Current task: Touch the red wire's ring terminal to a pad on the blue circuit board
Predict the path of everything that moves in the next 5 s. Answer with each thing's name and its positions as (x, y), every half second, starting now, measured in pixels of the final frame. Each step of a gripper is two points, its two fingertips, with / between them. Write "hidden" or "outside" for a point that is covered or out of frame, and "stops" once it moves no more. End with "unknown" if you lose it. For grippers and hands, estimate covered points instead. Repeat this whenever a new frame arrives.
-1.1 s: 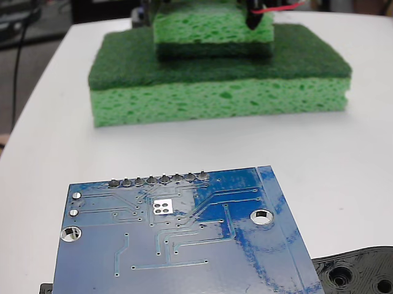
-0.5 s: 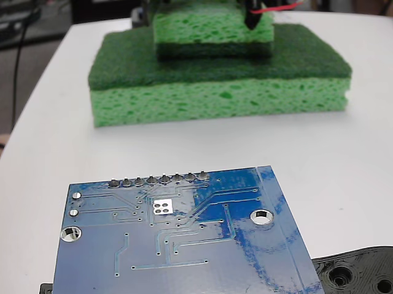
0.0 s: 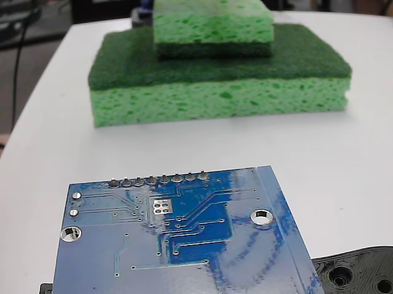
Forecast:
red wire with ring terminal: hidden (201, 33) (197, 83) (193, 134) (175, 146) (167, 158) (154, 162) (153, 163) (159, 159) (164, 160) (174, 102)
black gripper: outside (18, 33)/(166, 38) (12, 52)/(159, 69) (5, 71)/(153, 101) (0, 74)/(136, 109) (1, 87)/(134, 123) (0, 89)/(125, 128) (0, 91)/(126, 129) (1, 87)/(130, 125) (2, 89)/(133, 126) (3, 26)/(139, 69)

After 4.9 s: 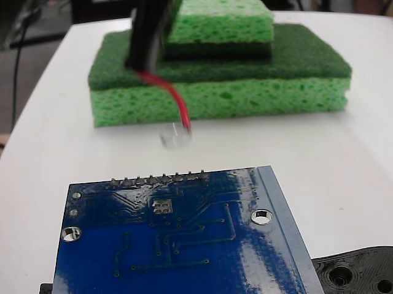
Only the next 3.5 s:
red wire with ring terminal: (174, 102) hidden hidden (282, 6) (285, 7) stops
black gripper: (3, 26)/(139, 69) outside outside (151, 24)/(253, 26) stops

